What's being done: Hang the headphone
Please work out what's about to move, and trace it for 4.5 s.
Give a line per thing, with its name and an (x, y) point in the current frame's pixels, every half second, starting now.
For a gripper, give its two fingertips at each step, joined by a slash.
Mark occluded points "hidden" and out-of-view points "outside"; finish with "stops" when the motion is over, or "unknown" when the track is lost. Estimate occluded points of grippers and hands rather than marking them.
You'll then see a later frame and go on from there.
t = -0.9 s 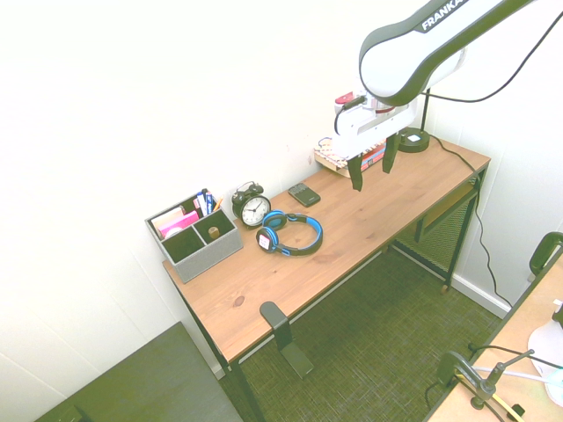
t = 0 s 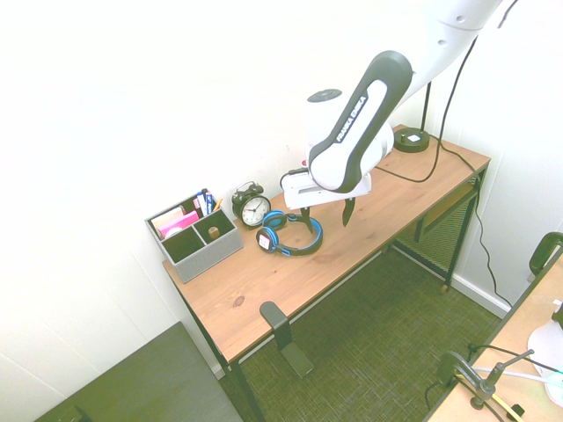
blue and black headphones: (289, 234) (289, 234) (289, 234) (289, 239) (283, 247) (278, 298) (289, 366) (295, 383) (295, 385) (305, 376)
robot gripper: (311, 233)/(345, 226) (308, 238)/(338, 233) (310, 240)/(332, 236) (315, 241)/(325, 240) (312, 239)/(317, 237) (303, 272)/(308, 268) (302, 328)/(307, 323) (301, 345)/(305, 340) (298, 349)/(306, 340) (289, 345)/(307, 324)

